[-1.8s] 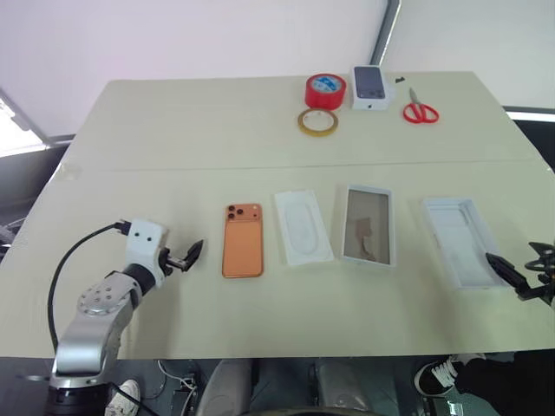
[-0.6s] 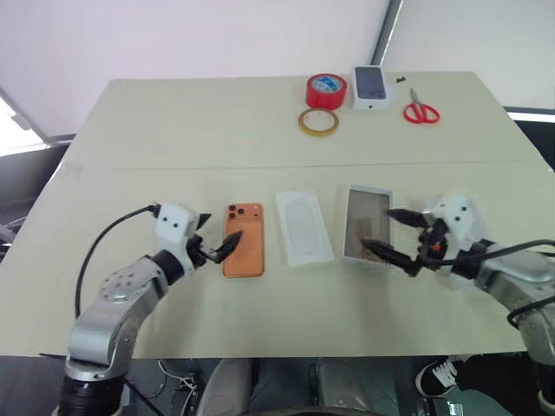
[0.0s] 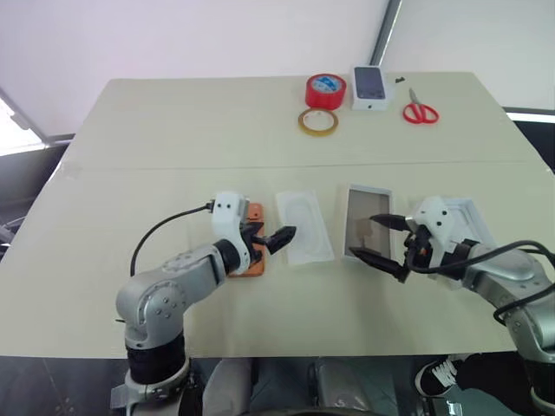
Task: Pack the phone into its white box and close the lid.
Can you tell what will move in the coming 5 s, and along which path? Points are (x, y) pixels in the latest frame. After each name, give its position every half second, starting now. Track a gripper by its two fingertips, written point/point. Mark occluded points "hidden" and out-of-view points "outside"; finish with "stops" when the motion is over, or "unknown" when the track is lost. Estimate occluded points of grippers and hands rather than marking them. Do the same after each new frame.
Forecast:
white insert tray: (304, 227) (304, 227) (296, 217) (288, 207) (281, 192) (294, 181) (306, 205) (315, 214) (317, 218) stops
white box base with brown interior: (369, 226) (369, 226) (364, 229) (359, 231) (343, 234) (321, 222) (318, 219) stops
left gripper: (296, 228)/(265, 224) (311, 235)/(292, 240) (296, 223)/(282, 230) (280, 212)/(272, 221) (266, 196)/(264, 205) (278, 186)/(275, 194) (290, 206)/(287, 214) (299, 215)/(296, 221) (313, 209)/(298, 220) (305, 205)/(283, 212) (275, 245)/(254, 228)
right gripper: (349, 249)/(369, 218) (350, 249)/(372, 218) (346, 257)/(361, 235) (342, 265)/(350, 252) (328, 273)/(330, 267) (315, 268)/(315, 238) (347, 255)/(354, 223) (354, 248)/(363, 218) (354, 245)/(363, 215) (355, 224)/(361, 207) (313, 208)/(314, 202)

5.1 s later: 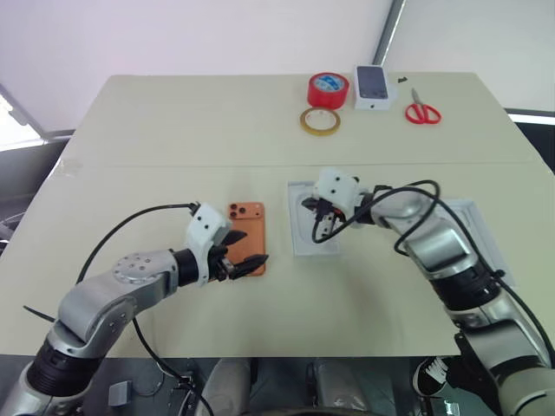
orange phone: (243, 240) (243, 240) (243, 240) (243, 240) (243, 240) (240, 241) (235, 242) (238, 237) (261, 219) (287, 206) (309, 210)
left gripper: (268, 256)/(247, 233) (275, 267)/(254, 243) (266, 257)/(243, 238) (244, 239)/(221, 242) (242, 239)/(222, 246) (249, 236)/(227, 247) (246, 234)/(227, 248) (234, 237)/(227, 244) (258, 217)/(251, 225) (283, 205)/(277, 211) (305, 208)/(298, 214)
right gripper: (303, 205)/(303, 201) (300, 206)/(300, 202) (296, 201)/(297, 197) (276, 229)/(277, 215) (264, 245)/(263, 231) (263, 247)/(261, 234) (258, 249)/(256, 236) (262, 240)/(261, 227) (305, 217)/(305, 210) (344, 200)/(345, 197) (354, 208)/(355, 204)

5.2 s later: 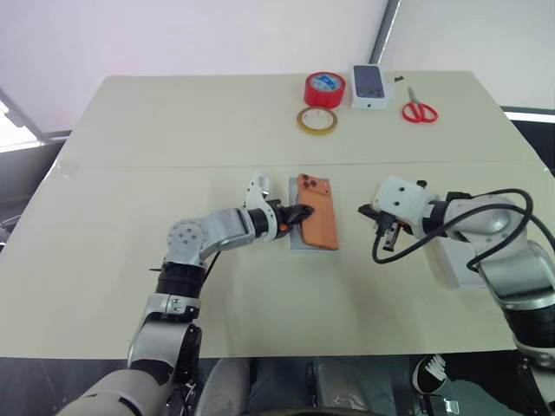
orange phone: (317, 211) (313, 212) (313, 212) (312, 214) (314, 215) (321, 217) (346, 228) (379, 244) (394, 250) stops
white box base with brown interior: (313, 216) (313, 216) (313, 216) (313, 216) (315, 216) (322, 219) (346, 230) (379, 247) (394, 252) stops
left gripper: (314, 209)/(307, 215) (312, 207)/(303, 215) (320, 198)/(297, 216) (286, 192)/(265, 198) (259, 208)/(255, 211) (288, 218)/(285, 221) (321, 233)/(317, 236) (354, 251)/(350, 254) (368, 256)/(364, 258) stops
right gripper: (358, 211)/(359, 207) (358, 216)/(359, 212) (360, 218)/(361, 215) (358, 215)/(359, 211) (359, 213)/(360, 209) (352, 225)/(353, 221) (370, 239)/(371, 235) (404, 253)/(404, 249) (418, 261)/(418, 256) stops

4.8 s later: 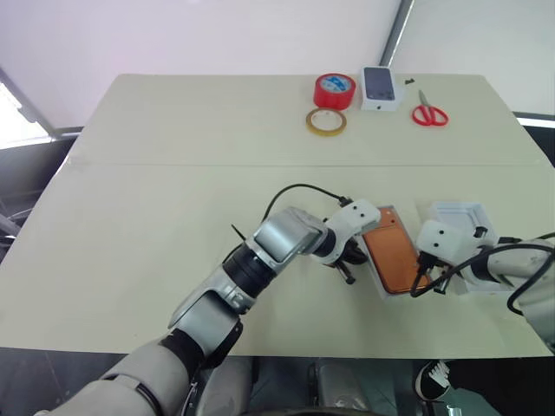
white box lid with orange phone picture: (473, 247) (473, 247) (473, 247) (473, 247) (474, 243) (430, 210) (354, 250) (340, 232) (359, 226) (377, 230) (374, 235)
left gripper: (368, 257)/(364, 260) (366, 255)/(363, 258) (353, 244)/(349, 247) (336, 251)/(333, 253) (331, 253)/(327, 254) (312, 229)/(308, 231) (297, 207)/(293, 210) (305, 222)/(302, 225) (345, 232)/(342, 235) (365, 239)/(362, 241) (331, 207)/(327, 211)
right gripper: (418, 257)/(418, 253) (419, 259)/(419, 255) (429, 252)/(439, 243) (440, 244)/(460, 232) (446, 247)/(456, 242) (415, 219)/(419, 217) (346, 257)/(349, 255) (326, 227)/(329, 225) (365, 210)/(370, 214) (409, 211)/(419, 219) (410, 220)/(415, 219)

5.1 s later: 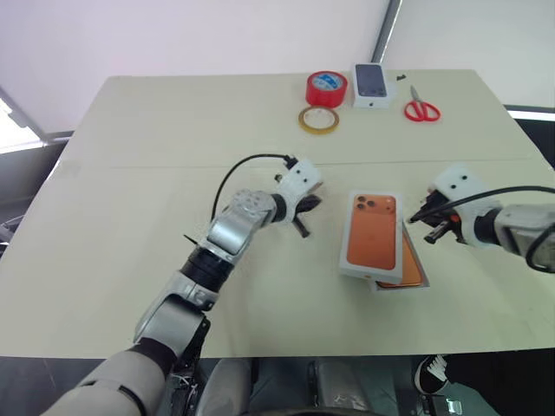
white box lid with orange phone picture: (372, 236) (385, 237) (400, 244) (401, 244) (398, 243) (392, 244) (393, 245) stops
left gripper: (322, 199)/(318, 203) (351, 234)/(348, 237) (366, 240)/(362, 243) (369, 242)/(365, 244) (364, 241)/(361, 244) (359, 242)/(356, 244) (351, 225)/(348, 228) (370, 215)/(366, 218) (363, 217)/(360, 220) (350, 220)/(347, 223) (359, 229)/(356, 231)
right gripper: (408, 222)/(412, 218) (408, 229)/(409, 225) (421, 239)/(422, 236) (421, 237)/(423, 234) (418, 237)/(420, 233) (415, 237)/(416, 233) (451, 226)/(452, 222) (422, 250)/(423, 247) (421, 245)/(423, 243) (419, 231)/(421, 228) (421, 233)/(422, 230)

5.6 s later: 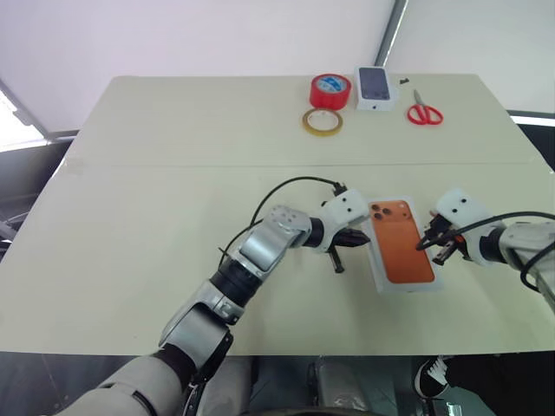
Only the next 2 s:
left gripper: (370, 239)/(367, 242) (365, 229)/(361, 232) (363, 214)/(360, 217) (369, 198)/(366, 201) (357, 176)/(354, 179)
right gripper: (422, 237)/(424, 233) (432, 238)/(433, 235) (435, 249)/(436, 247) (424, 249)/(426, 246) (429, 218)/(432, 215)

